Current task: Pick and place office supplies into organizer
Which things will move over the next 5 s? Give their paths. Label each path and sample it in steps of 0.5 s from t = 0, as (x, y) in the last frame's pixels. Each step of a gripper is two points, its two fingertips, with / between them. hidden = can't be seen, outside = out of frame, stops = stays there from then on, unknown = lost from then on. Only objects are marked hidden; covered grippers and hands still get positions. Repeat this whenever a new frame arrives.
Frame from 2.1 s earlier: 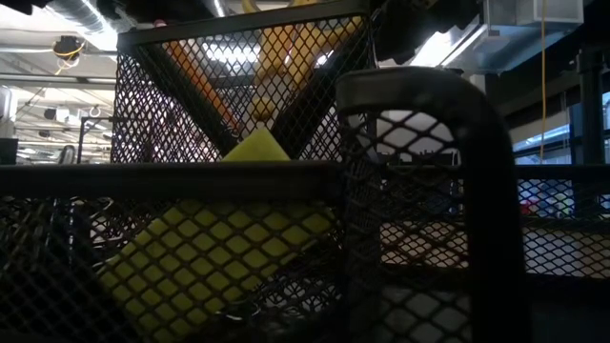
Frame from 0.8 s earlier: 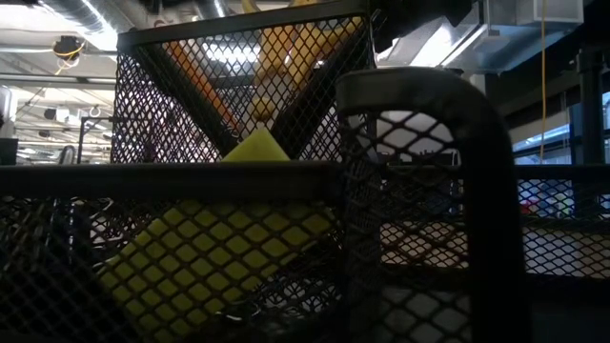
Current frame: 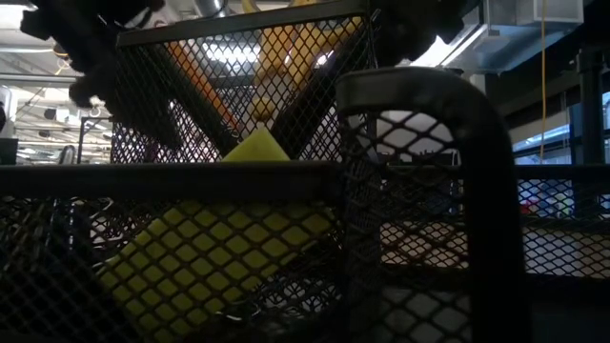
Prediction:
left gripper: (177, 148)/(143, 143) (189, 189)/(128, 194) (199, 227)/(132, 233) (204, 241)/(161, 244) (201, 245)/(182, 247) (199, 246)/(187, 248) (194, 236)/(184, 238) (176, 195)/(165, 197) outside outside outside
right gripper: (348, 95)/(319, 86) (342, 104)/(313, 95) (338, 110)/(310, 100) stops

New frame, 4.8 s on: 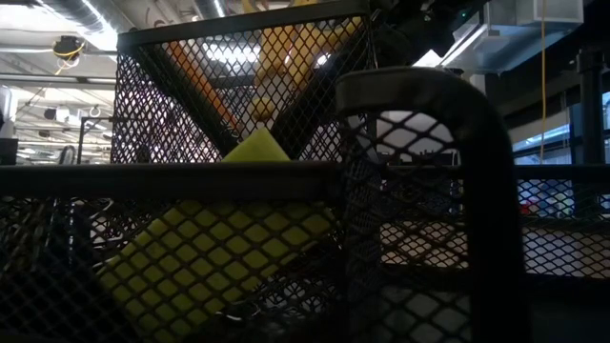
orange-brown pencil: hidden hidden hidden (234, 59) (239, 70) (245, 79) (198, 73) (186, 71) stops
left gripper: outside outside outside outside (238, 4)/(211, 14) (238, 13)/(208, 46) (214, 14)/(183, 18) (209, 58)/(154, 52) (207, 89)/(149, 87) (202, 91)/(152, 91) (200, 91)/(152, 91)
right gripper: (338, 110)/(310, 100) (338, 110)/(310, 100) (338, 110)/(310, 100) (338, 110)/(310, 100) (338, 110)/(310, 100) (338, 110)/(310, 100) (350, 110)/(321, 100) (394, 123)/(362, 114) (435, 133)/(390, 128) (468, 145)/(407, 141) (498, 161)/(426, 156)

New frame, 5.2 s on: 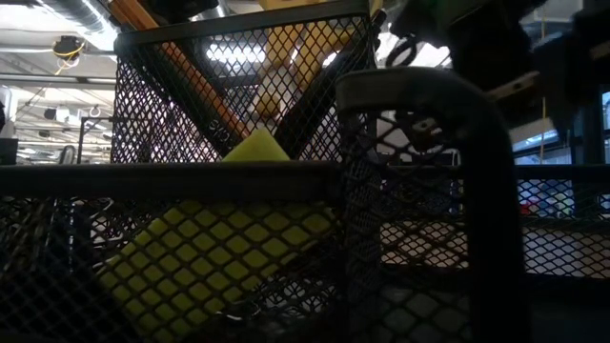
blue and white packet: hidden hidden hidden hidden (583, 259) (434, 248) (396, 238) (371, 232) hidden hidden hidden
left gripper: (200, 91)/(152, 91) (200, 91)/(152, 91) (200, 91)/(152, 91) (200, 91)/(152, 91) (200, 91)/(152, 91) (200, 91)/(152, 91) (231, 111)/(180, 111) (266, 131)/(211, 139) (295, 155)/(241, 170) (315, 179)/(265, 195) (329, 196)/(282, 216)
right gripper: (510, 167)/(434, 162) (543, 181)/(481, 176) (576, 219)/(524, 205) (608, 257)/(567, 233) (574, 262)/(558, 265) (443, 243)/(429, 248) (406, 233)/(391, 238) (382, 228)/(369, 232) (375, 227)/(363, 232) stops

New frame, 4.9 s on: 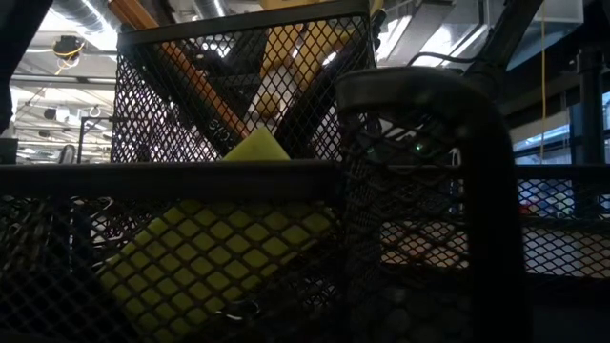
left gripper: (329, 195)/(281, 214) (331, 200)/(288, 221) (333, 204)/(294, 227) (334, 205)/(297, 231) stops
right gripper: (374, 227)/(362, 232) (374, 227)/(362, 232) (374, 227)/(362, 232) (374, 227)/(362, 232) (374, 227)/(362, 232) (372, 224)/(361, 229) (370, 218)/(359, 222) (370, 213)/(358, 218) (369, 209)/(357, 213) (367, 197)/(356, 202) (366, 184)/(356, 189)

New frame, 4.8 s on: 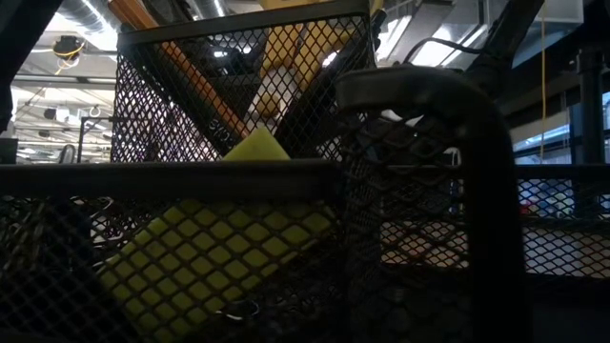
blue and white packet: (360, 171) (360, 171) (361, 171) (362, 171) (362, 171) (362, 171) (362, 171) (362, 166) (362, 151) hidden hidden
left gripper: (334, 200)/(300, 229) (334, 200)/(300, 229) (340, 194)/(311, 219) (346, 187)/(322, 210) (353, 181)/(334, 200) (352, 181)/(341, 192) (351, 181)/(345, 188) (351, 168)/(345, 175) (352, 135)/(347, 142) outside outside
right gripper: (366, 186)/(356, 191) (366, 181)/(356, 186) (366, 181)/(356, 186) (366, 181)/(356, 186) (366, 181)/(356, 186) (366, 181)/(356, 186) (369, 181)/(354, 186) (379, 186)/(350, 187) (393, 198)/(348, 190) stops

